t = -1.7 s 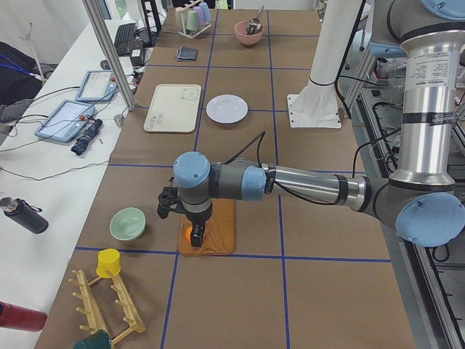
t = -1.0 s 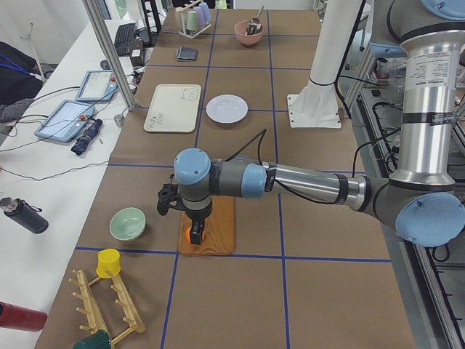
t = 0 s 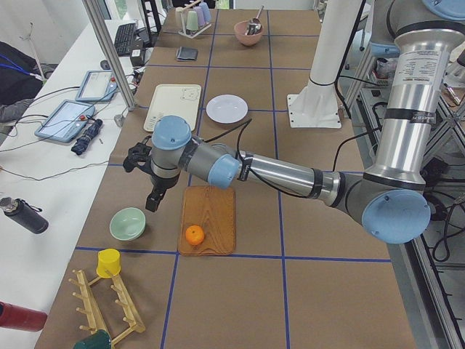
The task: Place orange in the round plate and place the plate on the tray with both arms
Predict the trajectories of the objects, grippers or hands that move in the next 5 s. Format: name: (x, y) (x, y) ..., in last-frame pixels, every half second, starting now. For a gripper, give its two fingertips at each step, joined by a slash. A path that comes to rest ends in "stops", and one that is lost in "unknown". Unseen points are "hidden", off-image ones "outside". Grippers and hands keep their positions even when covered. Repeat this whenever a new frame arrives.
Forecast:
orange: (194, 235) (194, 235) (194, 235) (194, 235) (194, 235) (194, 235) (189, 213) (190, 176) (201, 138) (210, 108) (216, 108)
robot's left gripper: (154, 208)/(167, 186) (159, 212)/(173, 192) (174, 232)/(185, 211) (183, 238)/(191, 218) (189, 243)/(198, 223) (192, 244)/(200, 226) (188, 227)/(196, 212) (181, 176)/(186, 163) (196, 129)/(199, 118) (215, 112)/(216, 103) (222, 112)/(223, 103)
robot's right gripper: (212, 3)/outside (211, 20)/(206, 14) (215, 35)/(212, 30) stops

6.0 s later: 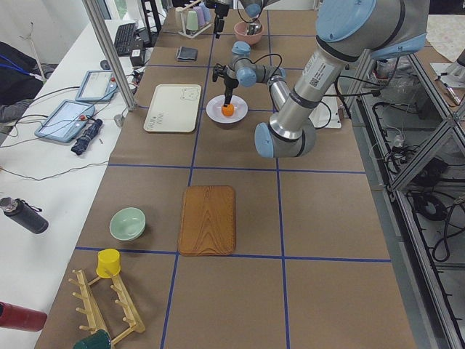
robot's left gripper: (224, 107)/(225, 96) (203, 113)/(206, 101) (177, 153)/(185, 139) (172, 208)/(183, 188) (181, 248)/(190, 222) (183, 252)/(192, 226) (184, 254)/(192, 227) (185, 255)/(193, 228) stops
robot's right gripper: (216, 37)/(214, 33) (214, 39)/(216, 37) (214, 40)/(220, 42) (218, 53)/(225, 55) (228, 67)/(236, 69) (238, 88)/(245, 89) (242, 96)/(247, 98) (242, 99)/(247, 100) (238, 102)/(243, 103) (234, 104)/(238, 104) (230, 101)/(232, 102)

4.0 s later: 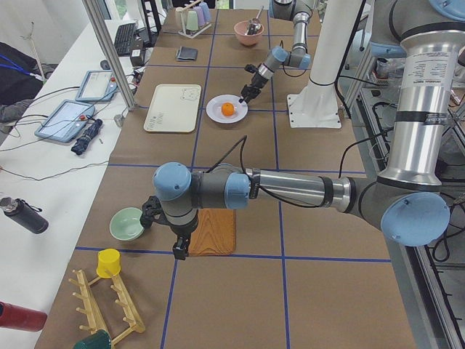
orange: (227, 110) (226, 111) (222, 112) (215, 112) (200, 107) (179, 99) (162, 96) (157, 102) (160, 105) stops
white round plate: (227, 109) (225, 110) (222, 110) (218, 107) (204, 102) (184, 95) (168, 92) (162, 99) (165, 103) stops
robot's left gripper: (185, 255)/(193, 228) (185, 255)/(193, 228) (187, 254)/(195, 227) (191, 253)/(199, 226) (193, 252)/(200, 225) (195, 252)/(202, 225) (196, 247)/(202, 221) (196, 246)/(201, 219) (195, 246)/(201, 219) (196, 246)/(202, 220) (199, 249)/(204, 222)
robot's right gripper: (238, 102)/(243, 103) (234, 104)/(238, 104) (231, 101)/(232, 102) (225, 95)/(226, 95) (220, 88)/(220, 88) (200, 80)/(200, 81) (177, 81)/(177, 82) (173, 90)/(174, 90) (181, 92)/(186, 95) (179, 84)/(189, 85) (178, 58)/(183, 51)

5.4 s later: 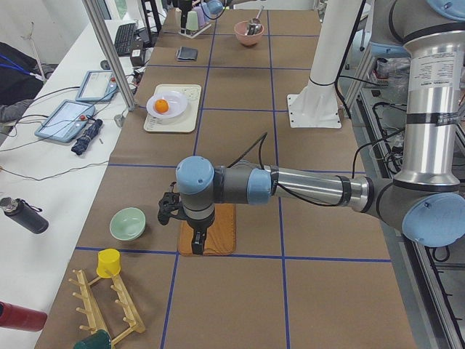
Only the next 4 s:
robot's left gripper: (201, 250)/(206, 223) (201, 250)/(206, 224) (213, 258)/(217, 231) (217, 258)/(220, 230) (219, 259)/(222, 232) (221, 260)/(224, 233) (224, 263)/(226, 235) (229, 266)/(230, 238) (230, 267)/(232, 239)
robot's right gripper: (182, 30)/(183, 22) (199, 6)/outside (223, 4)/outside (229, 5)/outside stops

